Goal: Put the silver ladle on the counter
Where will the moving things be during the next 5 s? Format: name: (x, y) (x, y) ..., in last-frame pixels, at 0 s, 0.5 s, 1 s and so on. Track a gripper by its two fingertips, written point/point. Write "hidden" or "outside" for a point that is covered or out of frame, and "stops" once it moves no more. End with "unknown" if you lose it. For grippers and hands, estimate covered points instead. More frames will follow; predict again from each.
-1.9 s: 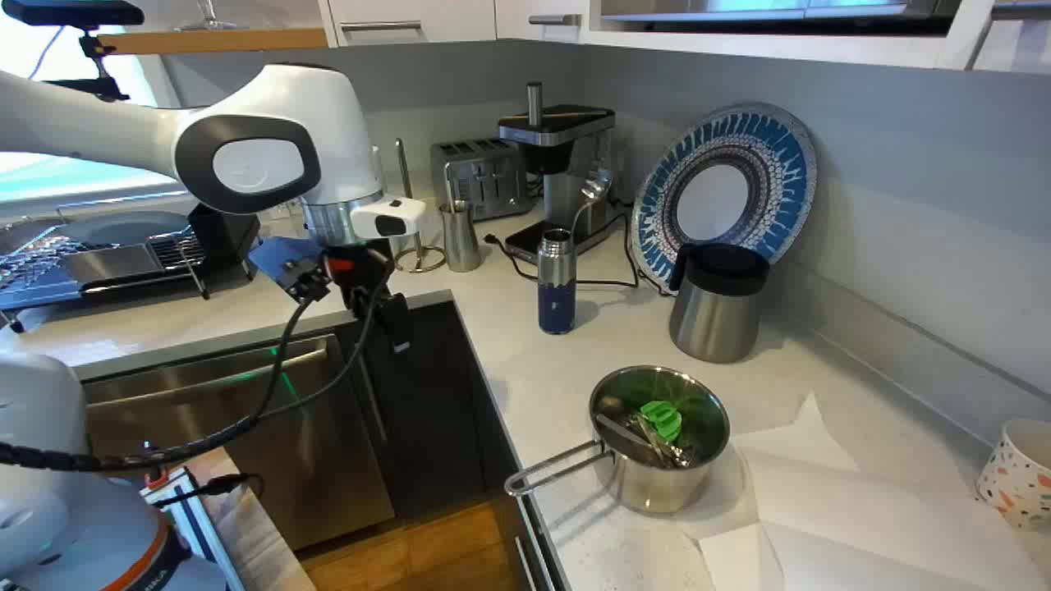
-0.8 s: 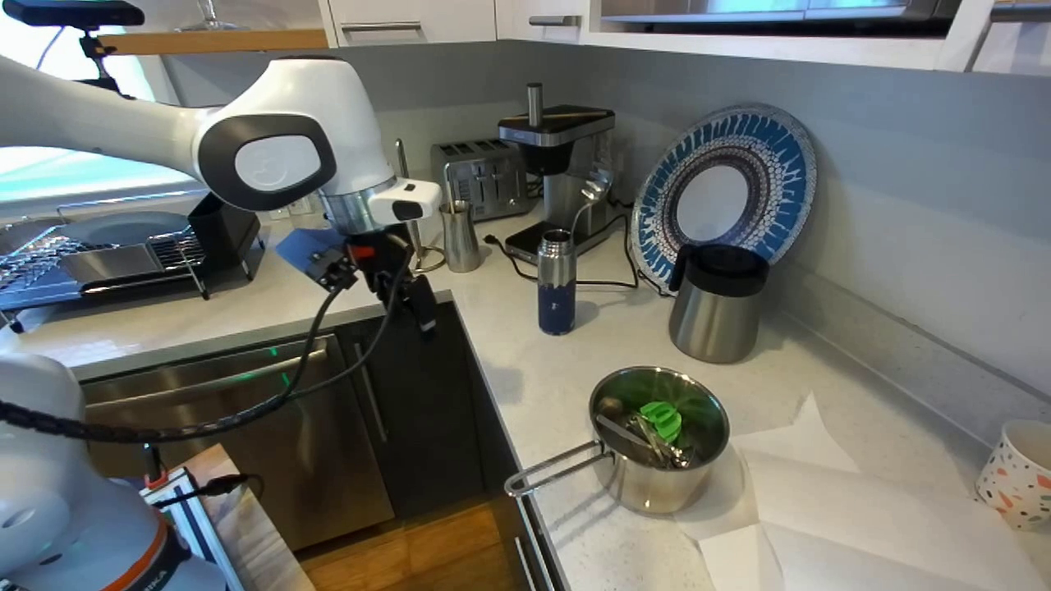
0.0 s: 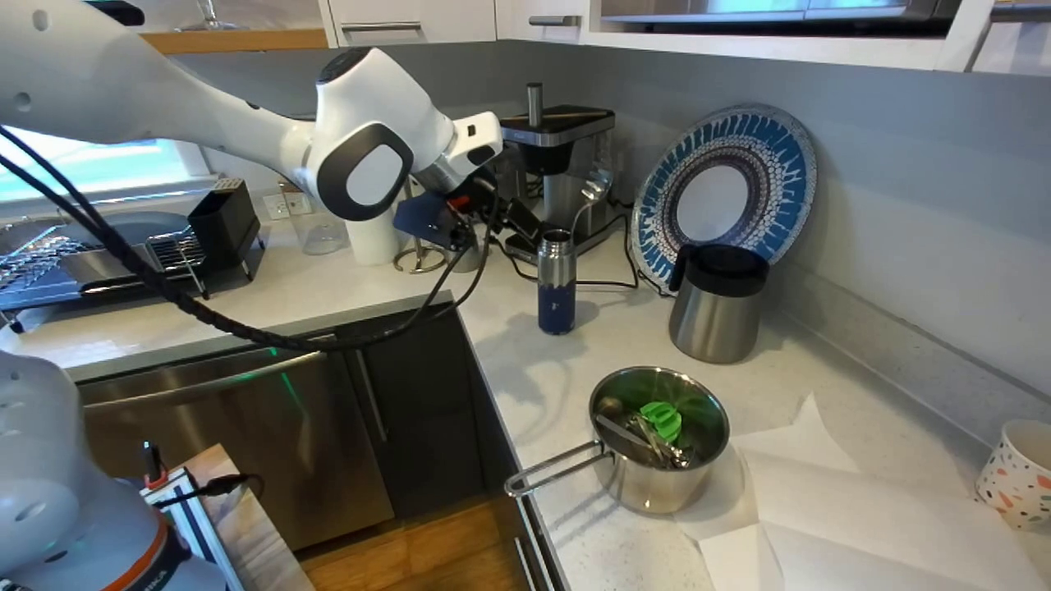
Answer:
gripper: (537, 242)/(501, 231) (528, 238)/(492, 223) (546, 233)/(514, 216) (609, 232)/(580, 215) (547, 210)/(529, 198) (549, 213)/(531, 200) (555, 212)/(541, 198) (566, 225)/(553, 209) (575, 231)/(562, 214) (583, 228)/(574, 216) (586, 230)/(577, 219)

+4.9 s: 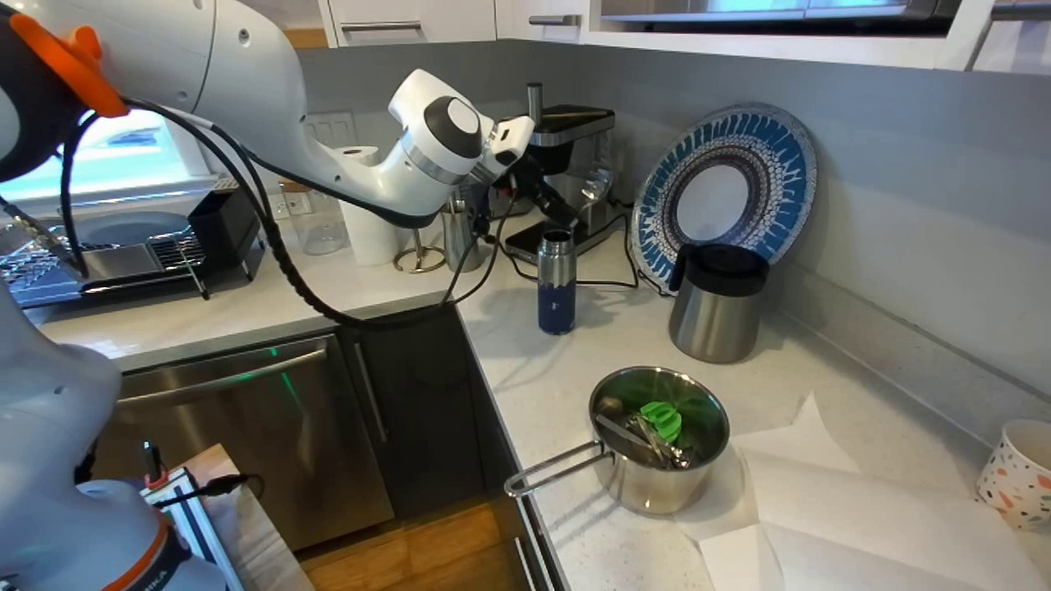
silver pronged ladle: (573, 240) (573, 240) (568, 236) (565, 218) (564, 188) (560, 158) (555, 126) (550, 113) (552, 105) (548, 130) (546, 173)
gripper: (586, 229)/(577, 219) (585, 226)/(582, 223) (580, 223)/(578, 220) (575, 203)/(573, 201) (574, 173)/(573, 171) (568, 145)/(566, 144) (560, 110)/(558, 109) (554, 95)/(553, 94) (558, 84)/(557, 84) (556, 98)/(555, 98) (558, 158)/(557, 157)

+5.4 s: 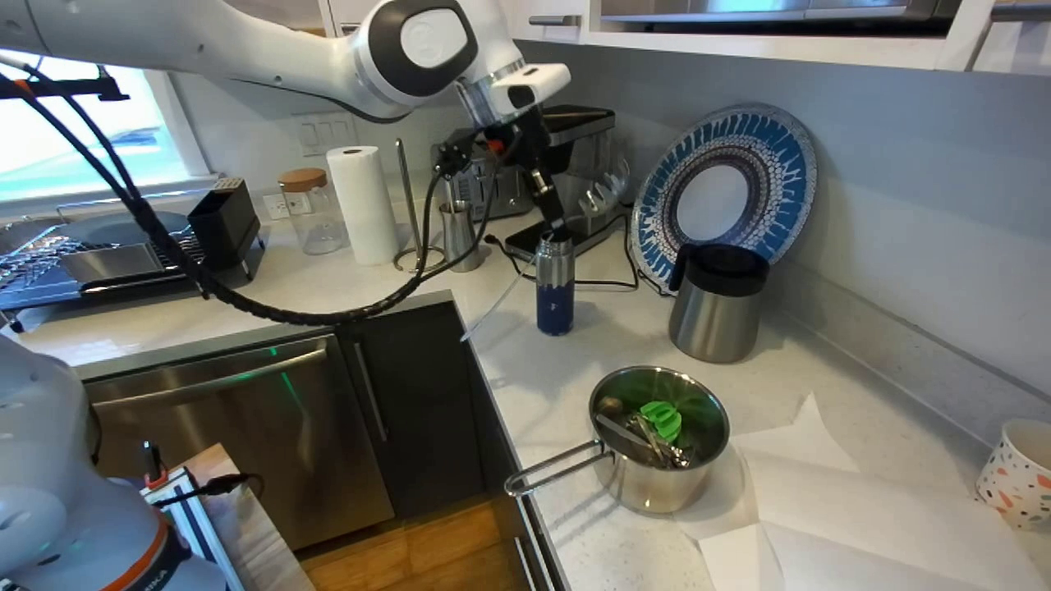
silver pronged ladle: (549, 248) (562, 286) (562, 287) (564, 312) (583, 335) (601, 347) (609, 357) stops
gripper: (566, 240)/(565, 238) (584, 288)/(583, 284) (583, 285)/(581, 281) (588, 314)/(588, 310) (604, 343)/(604, 339) (622, 358)/(623, 354) (627, 369)/(628, 364) (628, 378)/(632, 363) (626, 360)/(631, 328) (598, 303)/(589, 277) (562, 252)/(541, 236)

